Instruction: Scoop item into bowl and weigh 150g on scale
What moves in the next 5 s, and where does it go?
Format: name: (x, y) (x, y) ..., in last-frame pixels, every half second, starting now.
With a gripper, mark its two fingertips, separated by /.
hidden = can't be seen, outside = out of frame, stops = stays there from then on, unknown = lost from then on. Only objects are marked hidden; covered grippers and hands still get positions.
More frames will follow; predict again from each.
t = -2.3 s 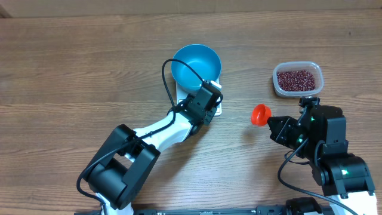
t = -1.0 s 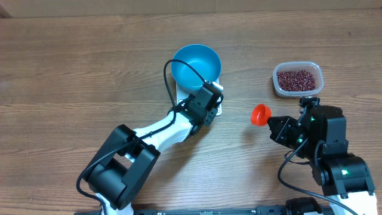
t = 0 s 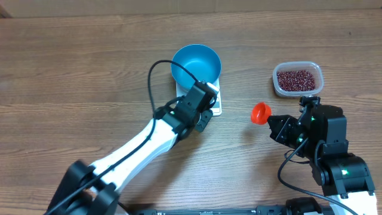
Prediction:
robot's left gripper: (199, 108)/(199, 108) (181, 105)/(208, 121) (181, 106)/(208, 121) (191, 111)/(197, 115) (197, 113)/(197, 113) (202, 110)/(202, 110) (203, 105)/(203, 105) stops

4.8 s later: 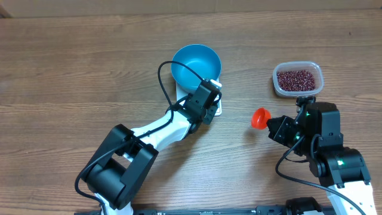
robot's left gripper: (205, 103)/(205, 103) (203, 105)/(203, 105) (187, 103)/(206, 113) (170, 107)/(200, 121) (163, 111)/(193, 126) (164, 112)/(194, 126) (166, 113)/(195, 128) (161, 113)/(190, 129) (159, 115)/(188, 131) stops

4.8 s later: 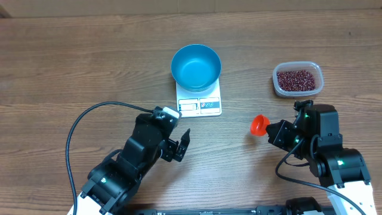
orange measuring scoop: (262, 126) (267, 118) (273, 110) (278, 102) (296, 95) (300, 91) hidden hidden hidden hidden hidden
robot's left gripper: (158, 115)/(188, 131) (158, 115)/(188, 131) (158, 116)/(188, 131) (158, 116)/(188, 131) (158, 116)/(188, 131) (158, 116)/(188, 131) (158, 116)/(188, 131) (158, 116)/(188, 131) (161, 117)/(189, 133) (166, 115)/(193, 130) (171, 110)/(198, 126)
robot's right gripper: (269, 128)/(269, 128) (269, 126)/(269, 126) (271, 127)/(271, 127) (283, 107)/(283, 107) (299, 103)/(299, 103) (297, 93)/(297, 93) (300, 81)/(300, 81) (311, 84)/(312, 84) stops

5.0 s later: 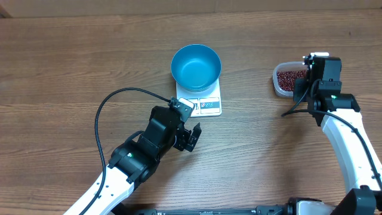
orange measuring scoop: hidden hidden (291, 79) (296, 83) (295, 82) (296, 81) (302, 77) (302, 77) (299, 75) (294, 72) (261, 71)
robot's right gripper: (309, 84)/(309, 84) (301, 89)/(301, 89) (290, 90)/(290, 90) (298, 90)/(298, 90) (295, 90)/(295, 90) (295, 90)/(295, 90) (311, 88)/(311, 88) (311, 88)/(311, 88) (309, 88)/(309, 88) (304, 85)/(304, 85) (273, 82)/(273, 82)

